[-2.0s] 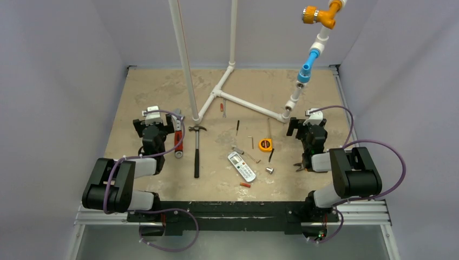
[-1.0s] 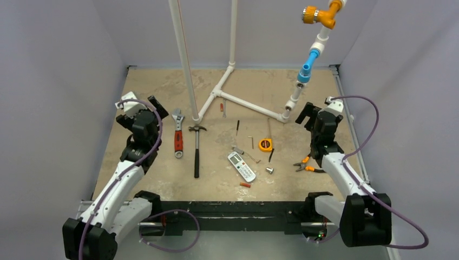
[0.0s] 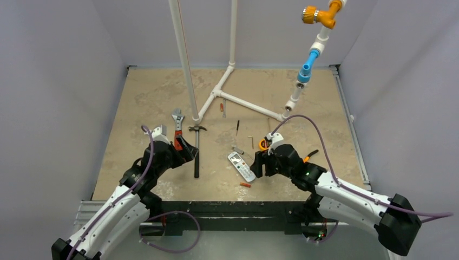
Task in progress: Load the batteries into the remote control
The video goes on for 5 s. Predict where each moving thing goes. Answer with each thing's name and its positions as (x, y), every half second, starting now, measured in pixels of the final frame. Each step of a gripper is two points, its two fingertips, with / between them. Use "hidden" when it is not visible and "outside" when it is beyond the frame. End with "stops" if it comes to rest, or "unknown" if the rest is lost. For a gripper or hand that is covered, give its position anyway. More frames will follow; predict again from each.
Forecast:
white remote control: (242, 167) (242, 167) (237, 167) (235, 167) (235, 167) (234, 167) (234, 168) (233, 168) (231, 166) stops
robot's left gripper: (180, 155)/(196, 149) (181, 156)/(198, 149) (181, 155)/(198, 149) (182, 155)/(199, 149) (186, 154)/(202, 148) (193, 150)/(209, 143) (204, 149)/(217, 140) (204, 149)/(217, 140) (204, 151)/(217, 142) stops
robot's right gripper: (250, 167)/(263, 162) (242, 174)/(252, 169) (237, 176)/(245, 172) (231, 175)/(239, 172) (232, 174)/(239, 172) (238, 173)/(244, 170) (239, 164)/(240, 163) (233, 178)/(246, 172) (230, 177)/(240, 174) (223, 175)/(232, 172) (227, 178)/(238, 174)

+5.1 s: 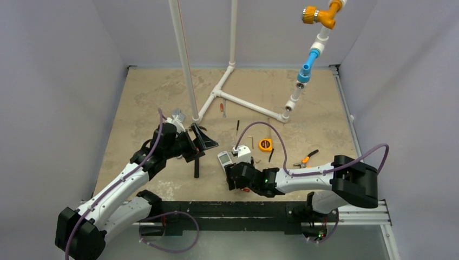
white remote control: (229, 167) (228, 167) (227, 167) (223, 166) (226, 165) (232, 162) (227, 160) (223, 159) stops
robot's left gripper: (205, 152)/(217, 144) (205, 153)/(217, 144) (205, 153)/(217, 144) (205, 153)/(217, 144) (205, 154)/(217, 145) (205, 156)/(217, 146) (210, 155)/(219, 146) (214, 153)/(218, 148) (215, 154)/(218, 149) (216, 152)/(219, 148) (214, 149)/(217, 147)
robot's right gripper: (227, 180)/(241, 174) (232, 174)/(243, 171) (229, 174)/(240, 171) (223, 175)/(232, 172) (222, 175)/(226, 174) (234, 169)/(238, 166) (228, 167)/(231, 163) (225, 164)/(228, 161) (222, 167)/(228, 159) (217, 170)/(227, 158) (223, 155)/(238, 142)

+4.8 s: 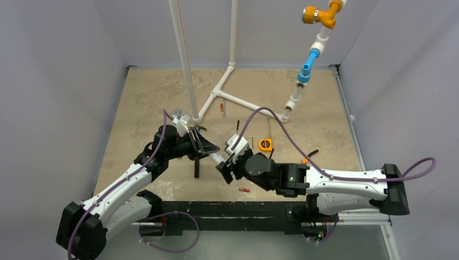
white battery cover: hidden (225, 167) (224, 166) (223, 165) (223, 163) (221, 163) (221, 163) (221, 163) (224, 168) (226, 174) (227, 178)
robot's left gripper: (215, 151)/(218, 148) (216, 148)/(219, 147) (218, 146)/(220, 147) (218, 147)/(220, 147) (217, 146)/(220, 147) (216, 148)/(220, 148) (216, 149)/(219, 149) (217, 149)/(219, 148) (219, 151)/(220, 151) (222, 157)/(223, 158) (224, 161)/(225, 161)
robot's right gripper: (217, 165)/(230, 151) (220, 171)/(232, 158) (217, 174)/(226, 164) (219, 173)/(225, 166) (222, 169)/(228, 163) (220, 168)/(226, 162) (219, 169)/(225, 162) (216, 171)/(227, 158) (226, 165)/(235, 146) (239, 179)/(241, 160) (235, 186)/(233, 173)

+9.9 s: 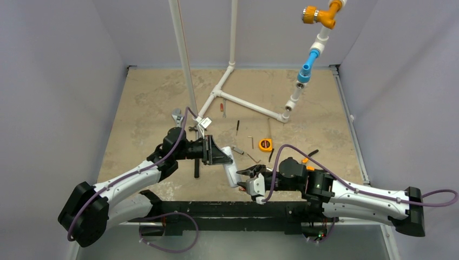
robot's right gripper: (237, 182)/(236, 172) (239, 182)/(238, 172) (239, 183)/(238, 173) (239, 184)/(238, 172) (239, 184)/(238, 172) (239, 185)/(238, 172) (239, 186)/(238, 172) (240, 187)/(239, 173) (241, 188)/(240, 170) (245, 186)/(247, 164) (254, 164)/(266, 150)

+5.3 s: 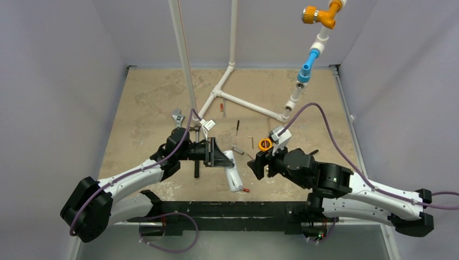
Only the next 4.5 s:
white battery cover: (236, 180) (236, 180) (236, 180) (236, 180) (236, 180) (236, 180) (247, 187) (266, 200) (272, 204) (272, 204)
robot's right gripper: (248, 162)/(263, 152) (230, 178)/(248, 166) (229, 181)/(244, 172) (232, 183)/(244, 175) (233, 182)/(242, 176) (235, 181)/(242, 177) (238, 180)/(244, 176) (242, 180)/(250, 175) (266, 188)/(278, 187) (271, 201)/(278, 201)

